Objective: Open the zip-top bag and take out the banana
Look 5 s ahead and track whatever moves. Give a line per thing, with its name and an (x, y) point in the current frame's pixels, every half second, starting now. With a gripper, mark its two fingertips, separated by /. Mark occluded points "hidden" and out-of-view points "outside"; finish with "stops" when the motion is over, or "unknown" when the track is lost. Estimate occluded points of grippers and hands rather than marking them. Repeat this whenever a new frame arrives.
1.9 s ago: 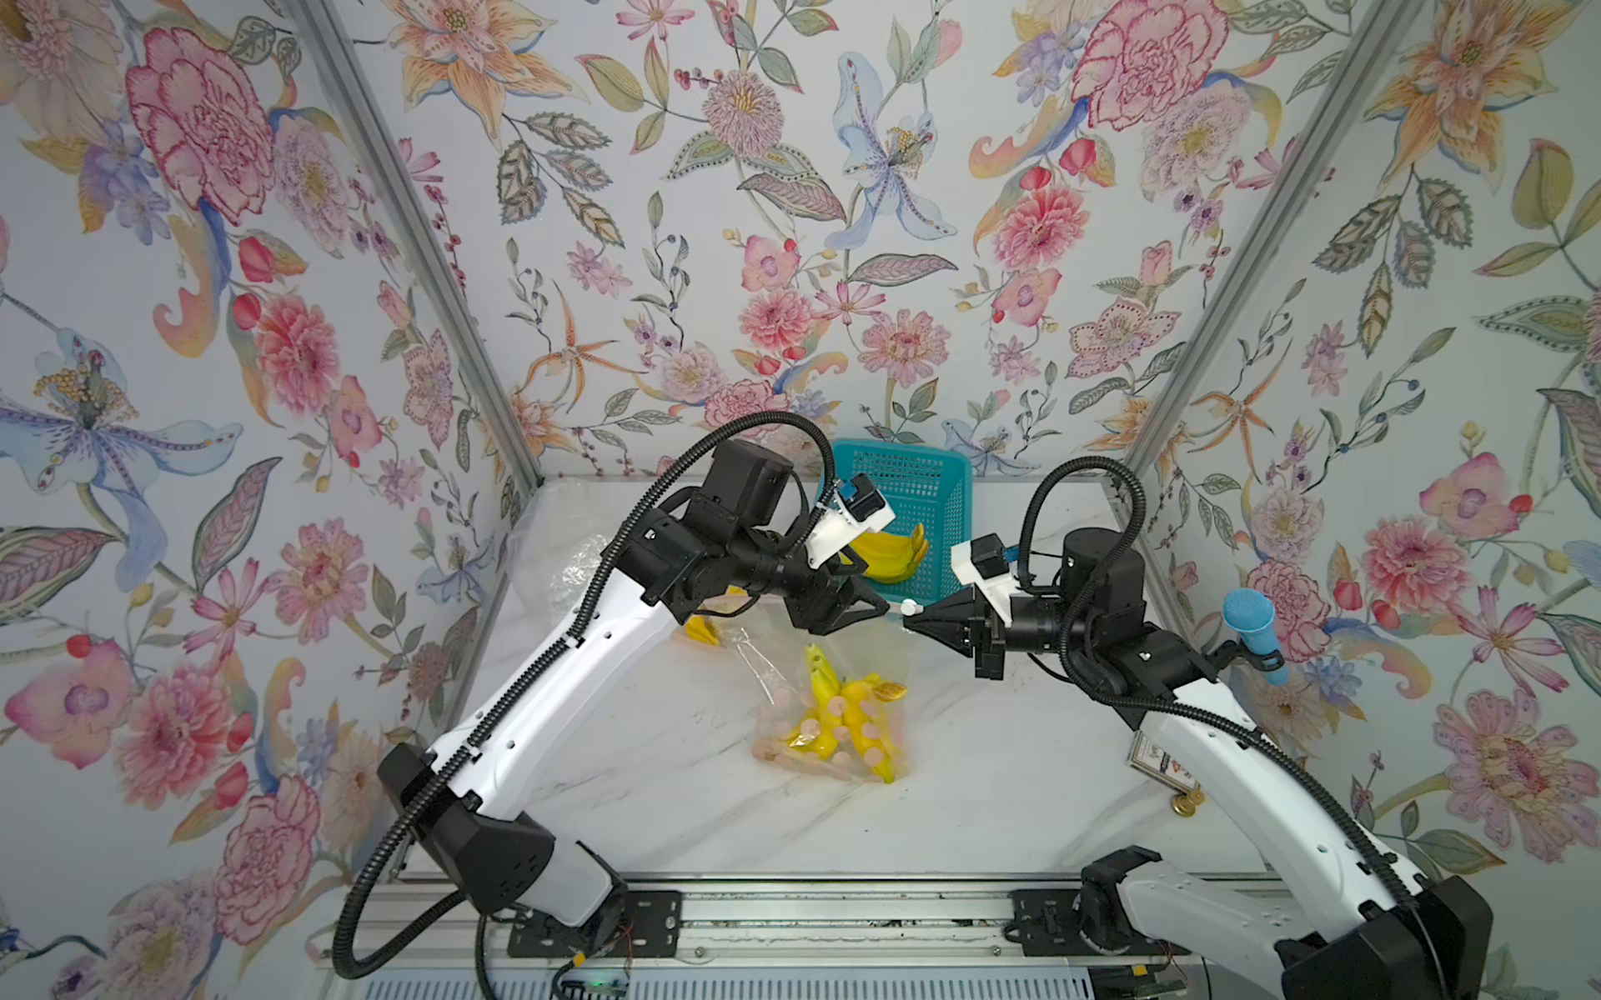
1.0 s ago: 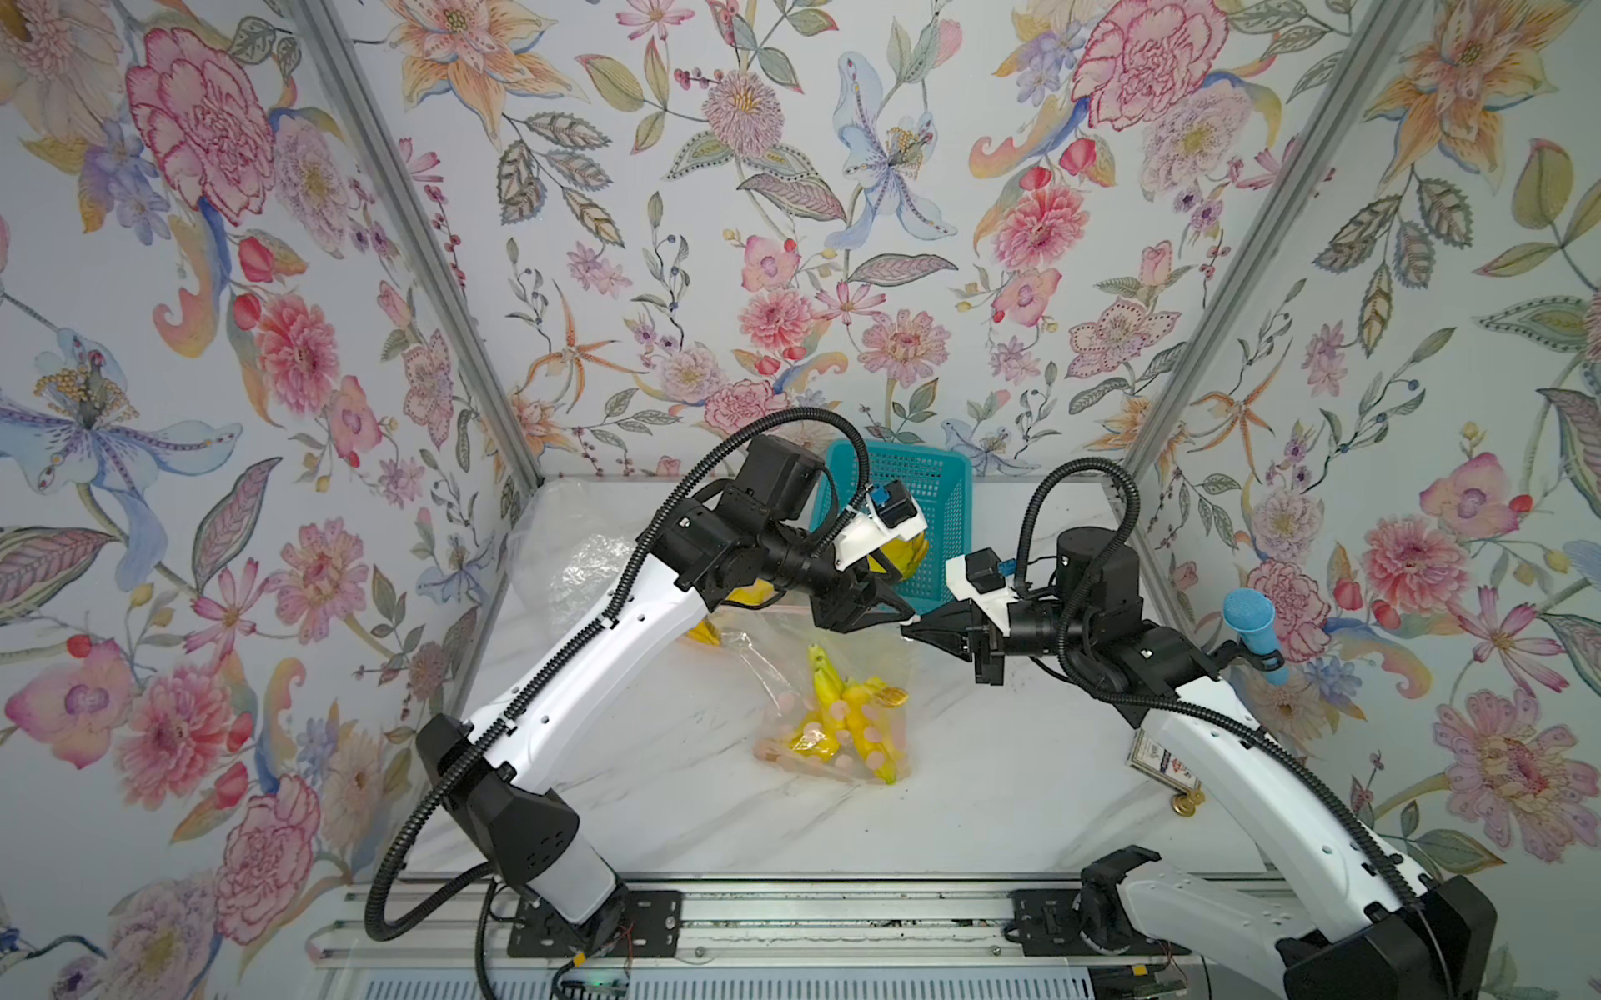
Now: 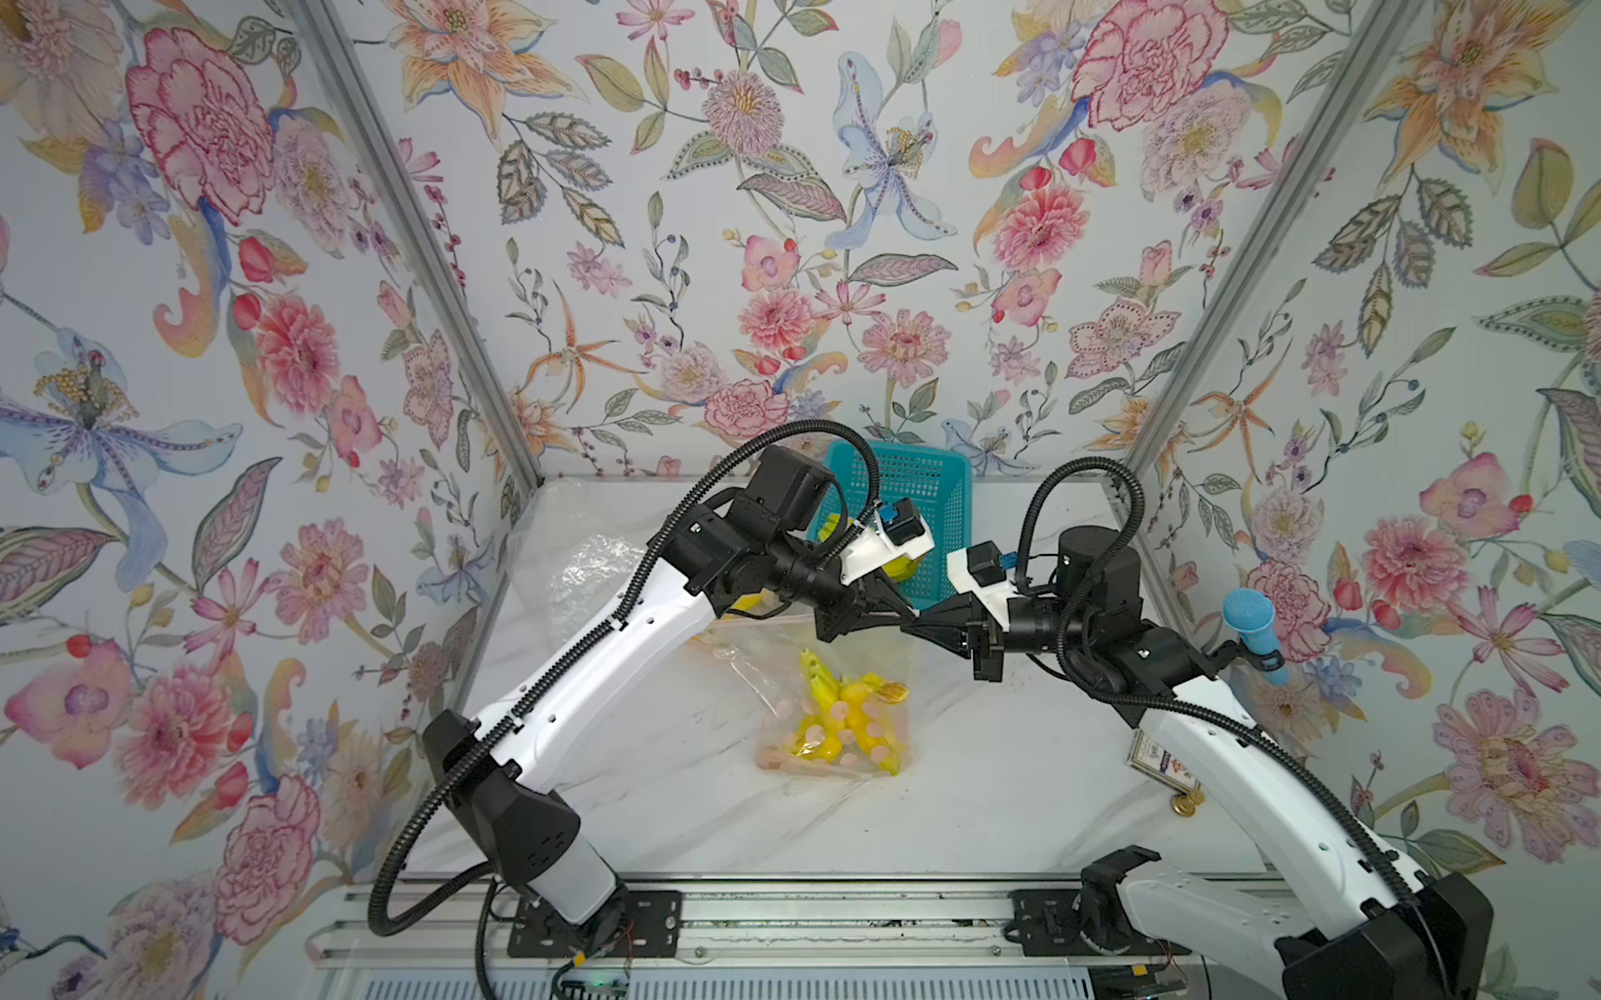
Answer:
clear zip-top bag with pink dots: (823, 692) (823, 692) (843, 689) (857, 682) (857, 681) (861, 679) (865, 682) (866, 685) (863, 695) (853, 705) (849, 695)
single yellow banana: (866, 692) (868, 690) (883, 682) (891, 674) (890, 671) (889, 667) (890, 665) (891, 665) (888, 675) (878, 687) (874, 679)
robot's left gripper: (909, 611)/(912, 620) (900, 610)/(902, 617) (847, 609)/(850, 616) (770, 645)/(773, 652) (758, 664)/(762, 671) (773, 655)/(777, 661) (805, 667)/(809, 674) (807, 667)/(811, 674) (797, 617)/(836, 679) (844, 601)/(885, 661) (848, 625)/(859, 640)
robot's right gripper: (901, 625)/(901, 624) (905, 621)/(905, 620) (927, 601)/(927, 601) (939, 590)/(939, 590) (937, 593)/(938, 592) (940, 607)/(981, 584) (903, 603)/(944, 627) (890, 614)/(917, 633) (892, 633)/(892, 633) (867, 629)/(868, 629) (859, 627)/(860, 627)

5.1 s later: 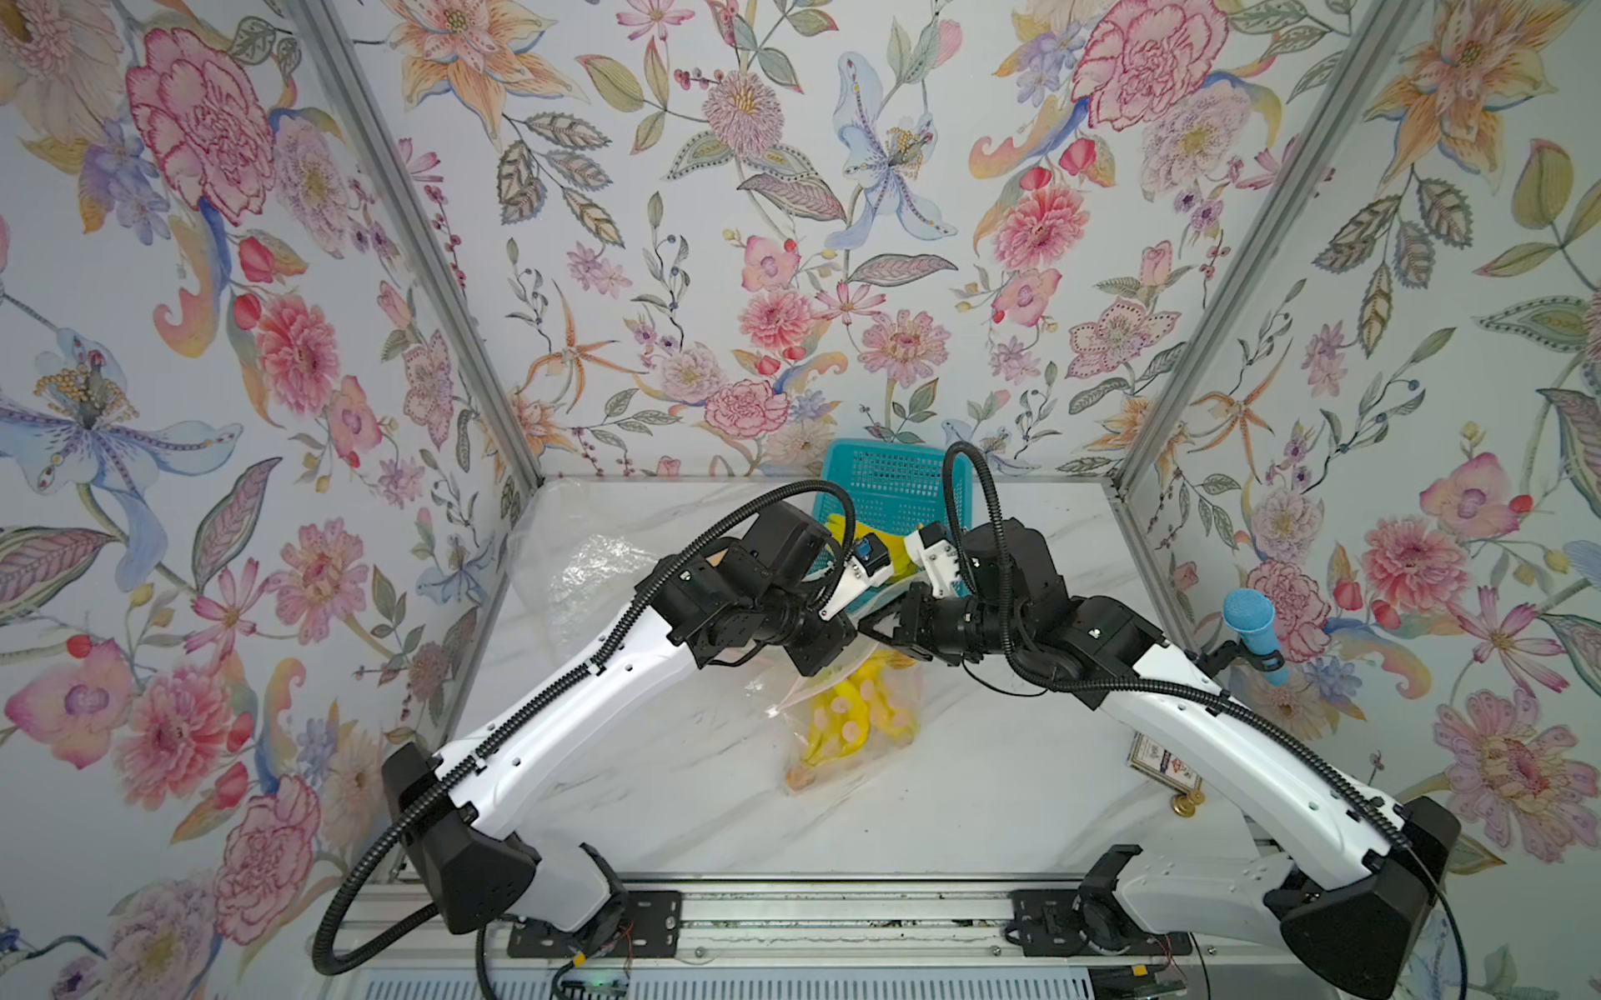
clear zip-top bag with pink dots: (848, 692) (816, 675) (753, 682) (786, 711) (800, 704) (809, 714) (816, 727) (818, 732) (814, 726) stops
single yellow banana: (873, 677) (838, 672) (718, 682) (758, 697) (779, 687) (786, 688) stops
yellow banana bunch: (841, 717) (813, 707) (695, 720) (740, 729) (759, 724) (767, 729) (772, 736) stops
robot's left gripper: (850, 631)/(852, 634) (783, 601)/(784, 603) (767, 627)/(768, 627) (838, 643)/(839, 643) (857, 633)/(859, 634) (886, 645)/(887, 646) (860, 634)/(879, 645) (769, 670)/(786, 676) (753, 682)/(768, 686) (758, 672)/(772, 676) (769, 687)/(781, 690)
robot's right gripper: (859, 626)/(860, 626) (819, 627)/(820, 628) (814, 641)/(814, 641) (903, 692)/(910, 695) (922, 641)/(938, 646) (860, 681)/(875, 689) (850, 701)/(870, 715) (840, 699)/(861, 715) (826, 695)/(844, 710) (814, 683)/(832, 700) (820, 681)/(839, 697)

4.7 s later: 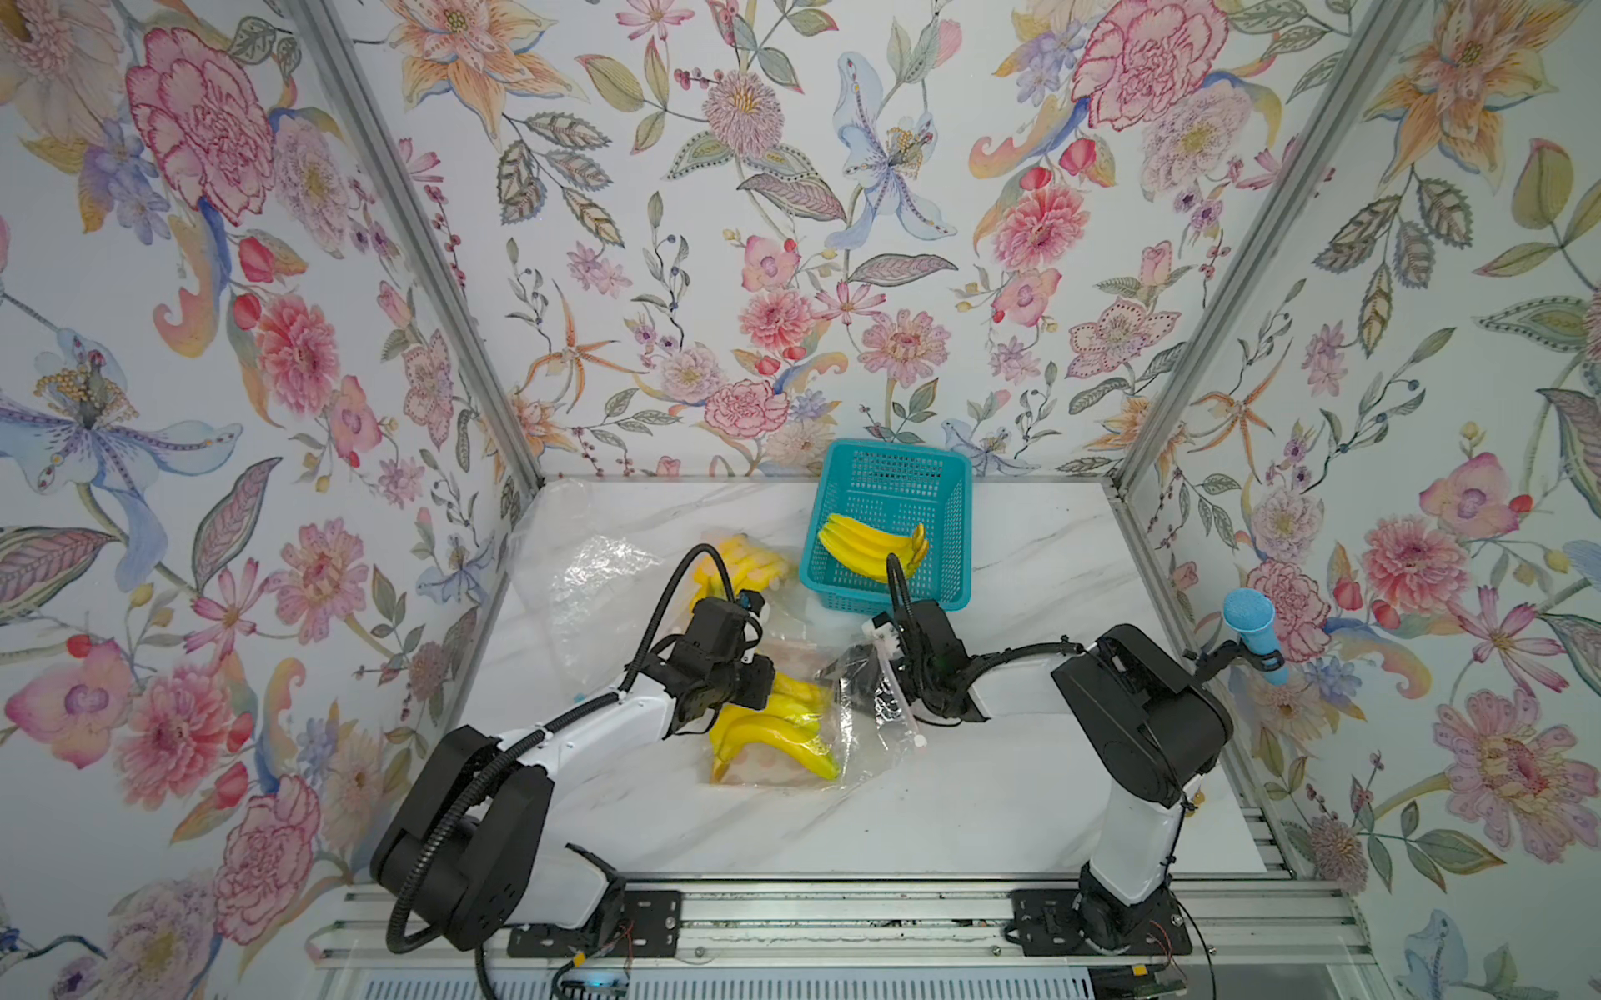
clear zip-top bag with pink dots: (813, 715) (821, 721) (828, 727) (841, 732) (847, 732) (874, 730) (887, 734) (879, 731) (858, 712) (845, 711) (845, 717)
single yellow banana: (788, 690) (794, 699) (800, 707) (821, 714) (831, 717) (867, 715) (880, 721) (879, 721) (890, 717) (976, 697) (974, 572)
yellow banana bunch: (771, 737) (779, 745) (788, 752) (798, 759) (808, 762) (832, 758) (844, 761) (836, 758) (808, 738) (792, 732) (792, 735)
robot's left gripper: (763, 673)/(775, 677) (768, 687)/(781, 690) (739, 680)/(758, 684) (721, 693)/(750, 697) (753, 699)/(759, 699) (735, 676)/(736, 675) (748, 674)/(775, 673) (788, 659)/(800, 660) (759, 649)/(760, 649) (742, 647)/(743, 648) (740, 652)/(757, 654)
robot's right gripper: (816, 681)/(835, 699) (820, 689)/(837, 701) (836, 700)/(844, 706) (855, 702)/(862, 706) (869, 702)/(875, 706) (901, 697)/(908, 702) (924, 702)/(930, 706) (914, 698)/(921, 702) (926, 698)/(933, 701) (1004, 680)/(1011, 686) (1033, 555)/(1039, 561)

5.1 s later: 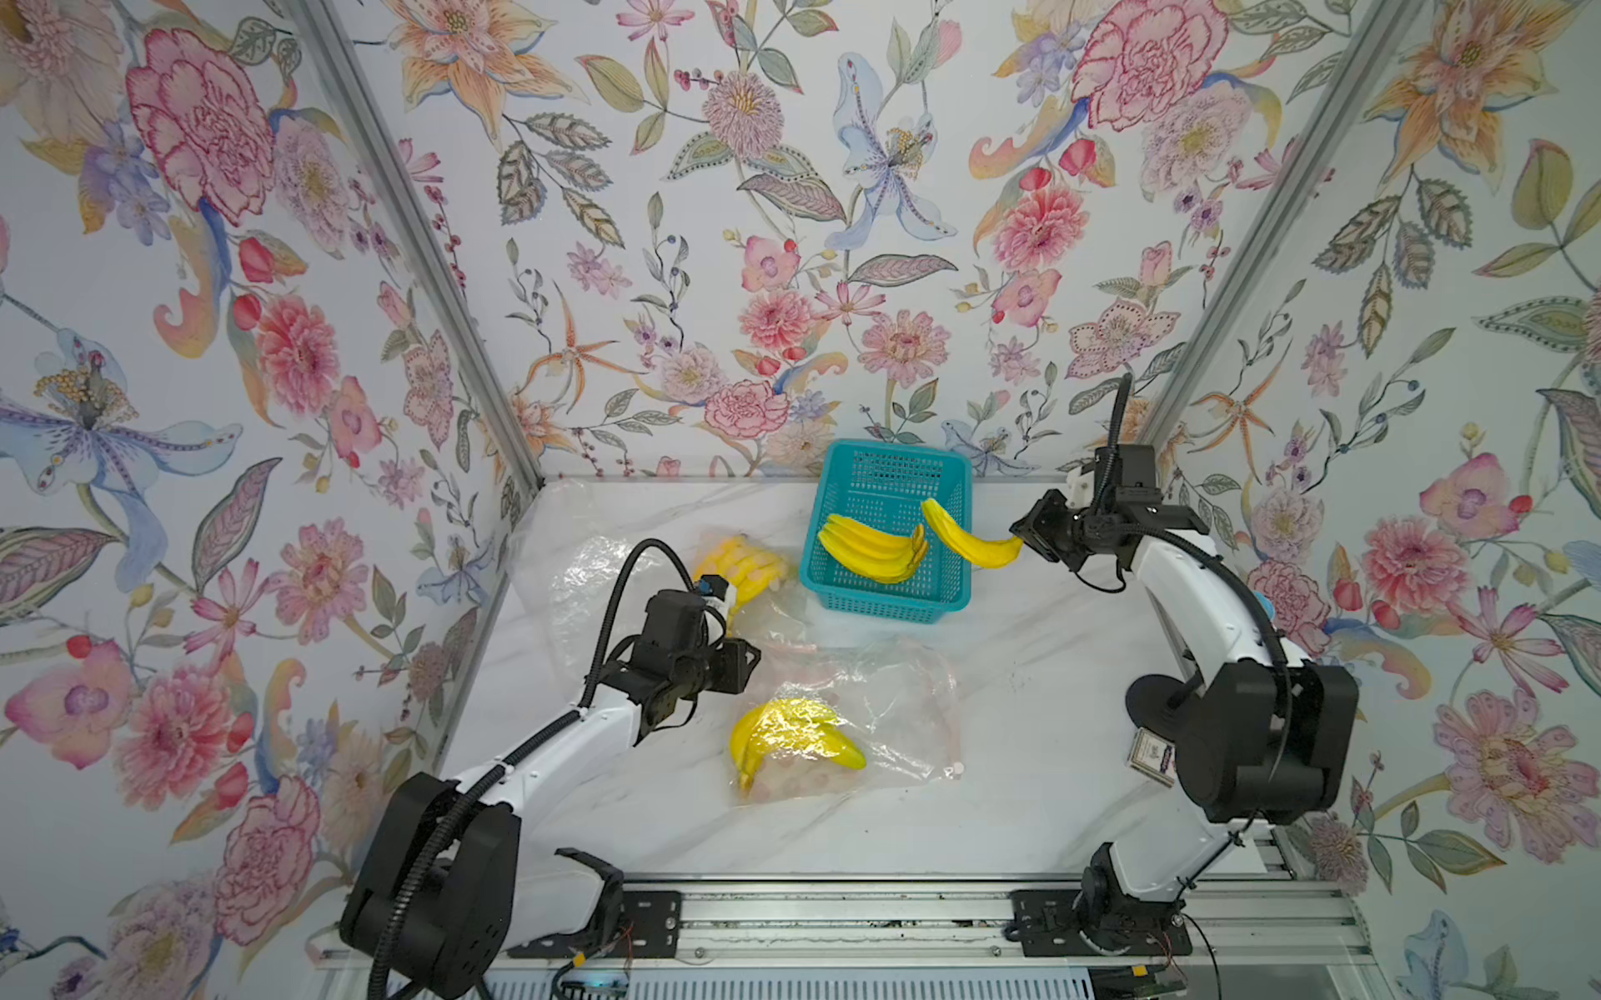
clear zip-top bag with pink dots: (845, 717) (845, 717) (845, 717) (845, 719) (846, 720) (848, 720) (843, 732) (838, 743) stops
single yellow banana: (968, 542) (939, 533) (909, 524) stops
robot's left gripper: (741, 652)/(759, 654) (730, 662)/(754, 662) (721, 671)/(753, 671) (711, 684)/(749, 684) (704, 712)/(741, 708) (713, 735)/(744, 727) (727, 739)/(755, 729) (732, 737)/(754, 729) (741, 733)/(761, 726) (751, 725)/(772, 719) (750, 725)/(775, 717)
robot's right gripper: (1012, 527)/(1018, 534) (939, 486)/(946, 493) (930, 482)/(949, 499) (997, 641)/(1015, 655) (934, 683)/(944, 691) (902, 694)/(912, 703) (857, 737)/(875, 750) (840, 736)/(859, 746) (822, 769)/(846, 775) (828, 754)/(844, 759) (840, 745)/(850, 748)

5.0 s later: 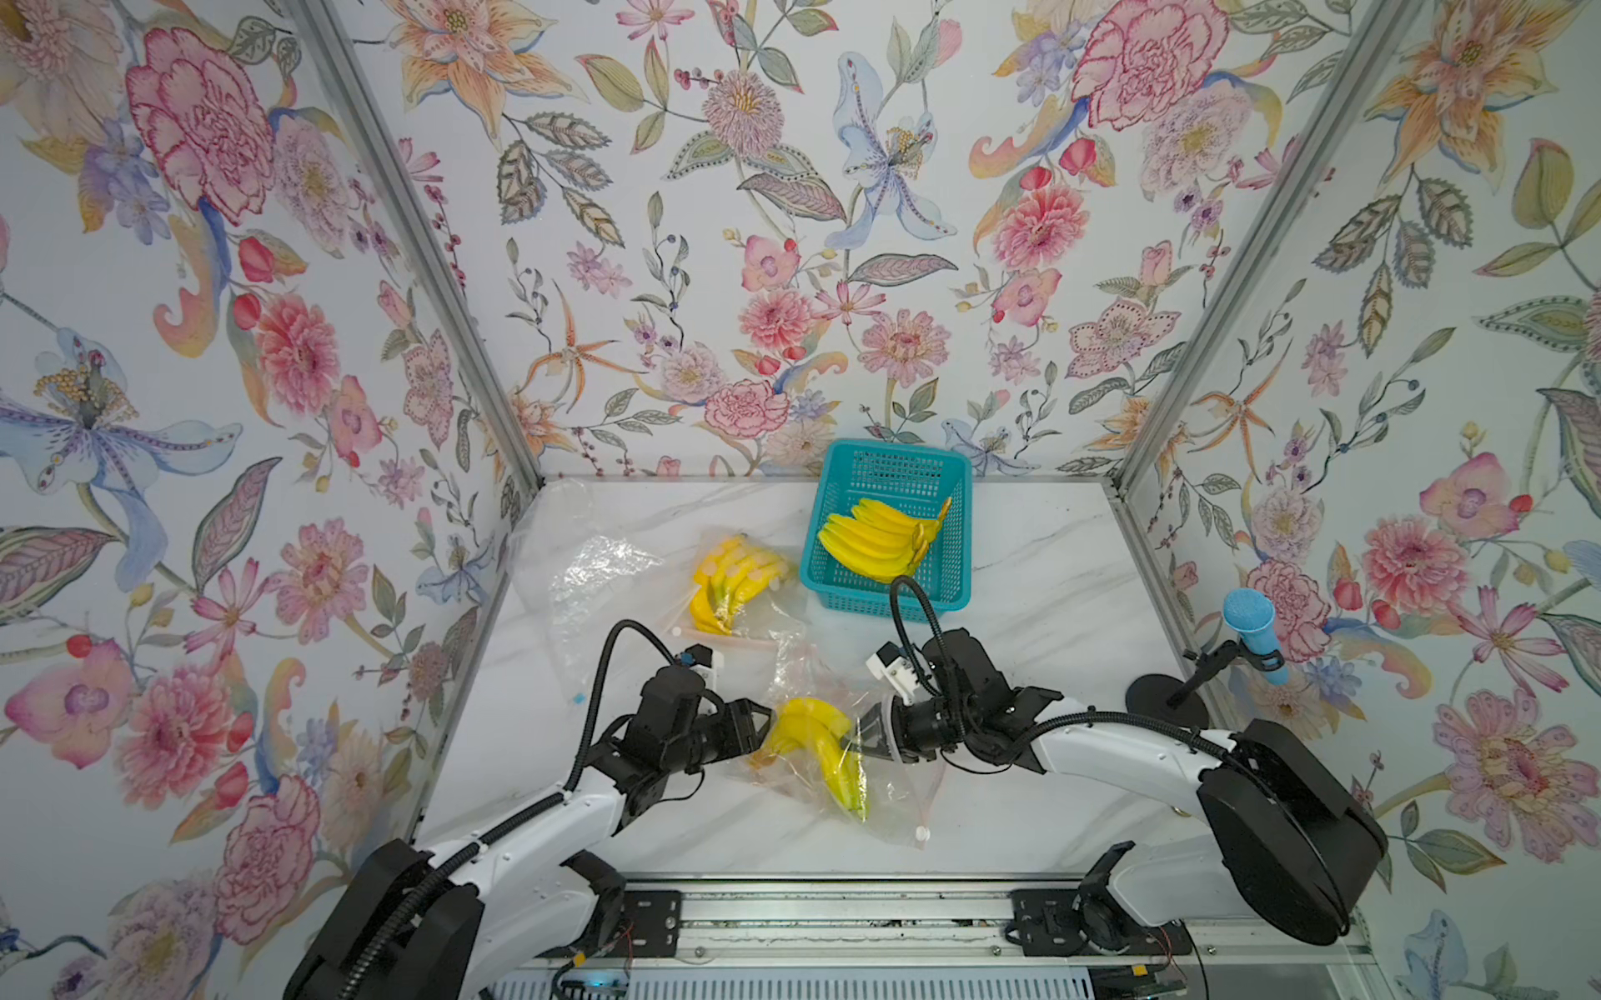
clear zip-top bag with pink dots: (841, 745) (852, 747) (857, 746) (860, 743) (867, 744) (869, 745) (841, 733) (795, 721) (776, 712) (782, 712) (794, 714)
yellow banana bunch: (821, 745) (832, 743) (841, 743) (848, 743) (857, 734) (861, 730) (884, 723) (927, 713) (955, 621) (939, 512) (906, 492)
robot's left gripper: (749, 724)/(775, 717) (754, 698)/(788, 694) (769, 698)/(799, 694) (783, 691)/(785, 691) (758, 699)/(780, 696) (766, 731)/(784, 727) (749, 706)/(751, 706) (691, 693)/(692, 692) (673, 685)/(674, 685) (683, 697)/(685, 697) (693, 697)/(694, 697)
robot's right gripper: (842, 744)/(851, 747) (866, 747)/(872, 750) (866, 750)/(872, 753) (874, 754)/(880, 757) (891, 733)/(897, 737) (894, 735)/(900, 739) (914, 734)/(921, 738) (955, 723)/(960, 729) (988, 650)/(993, 658) (975, 486)/(979, 495) (928, 468)/(947, 503)

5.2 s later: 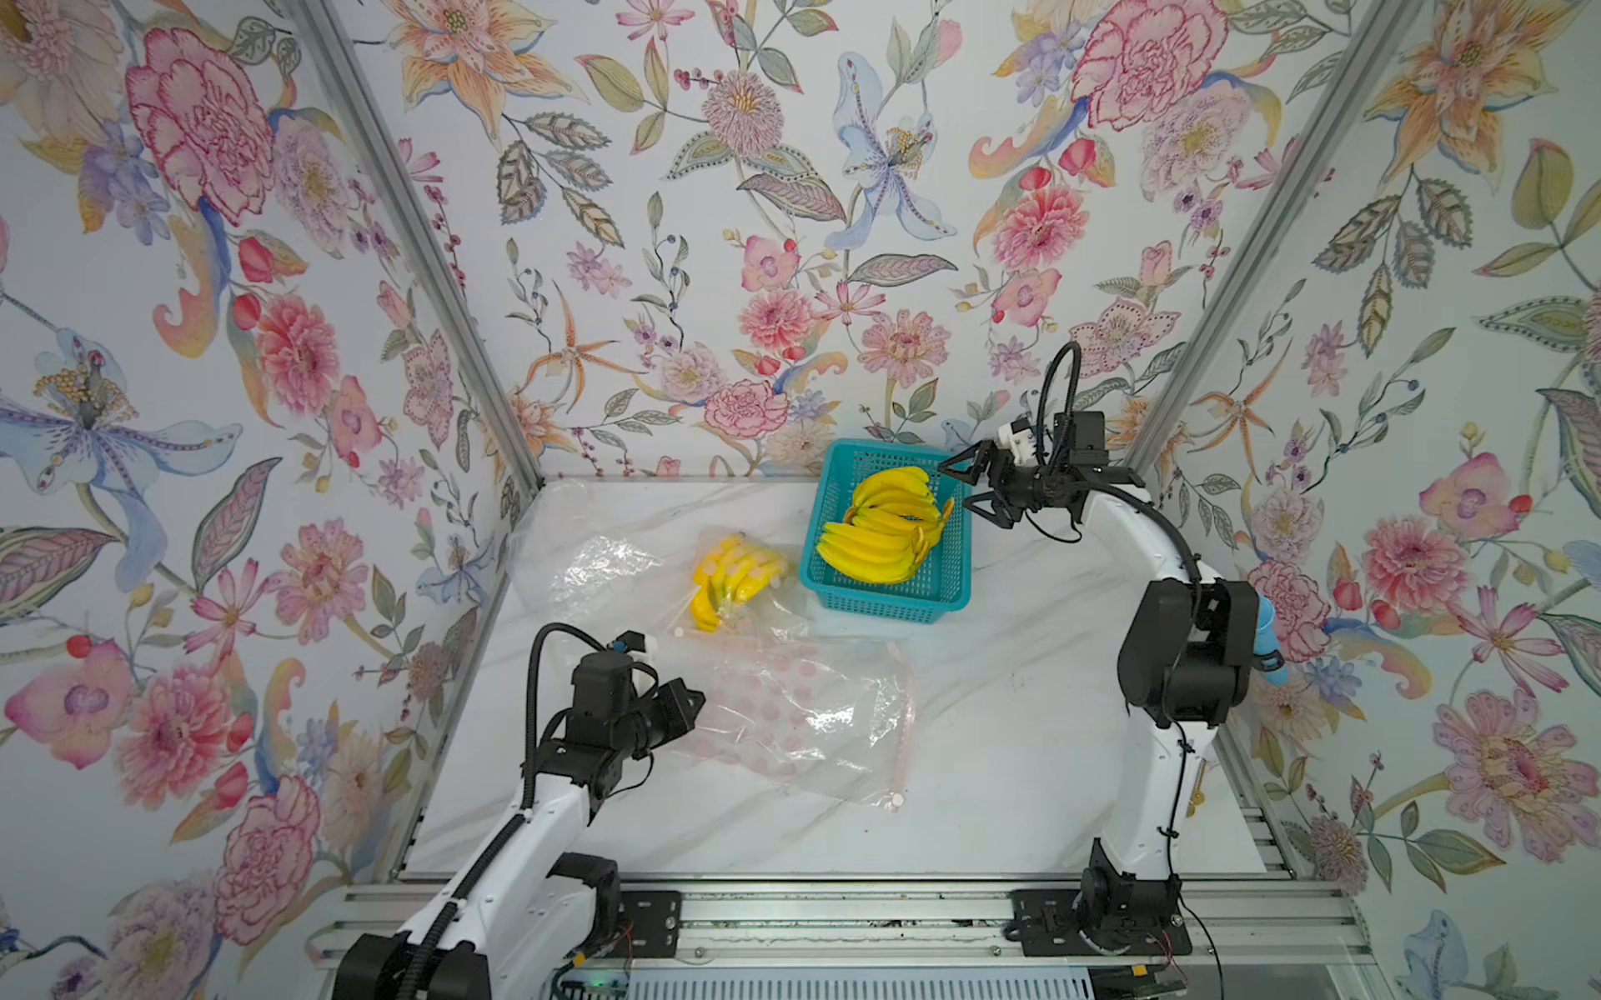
clear zip-top bag with pink dots: (798, 715) (870, 740) (873, 737) (879, 705) (871, 610) (721, 523) (626, 532) (624, 545) stops
robot's left gripper: (703, 698)/(704, 697) (770, 709)/(771, 709) (776, 703)/(777, 702) (753, 692)/(774, 685) (662, 603)/(705, 596) (618, 621)/(661, 611) (606, 655)/(648, 643) (603, 677)/(647, 663) (625, 666)/(666, 651) (653, 650)/(695, 636) (666, 649)/(712, 630)
robot's right gripper: (938, 467)/(962, 500) (943, 646)/(988, 665) (957, 737)/(992, 764) (963, 699)/(964, 699) (967, 563)/(967, 563) (767, 458)/(767, 459) (675, 472)/(675, 472) (705, 511)/(719, 522) (759, 456)/(813, 462) (829, 648)/(872, 661) (794, 695)/(829, 704)

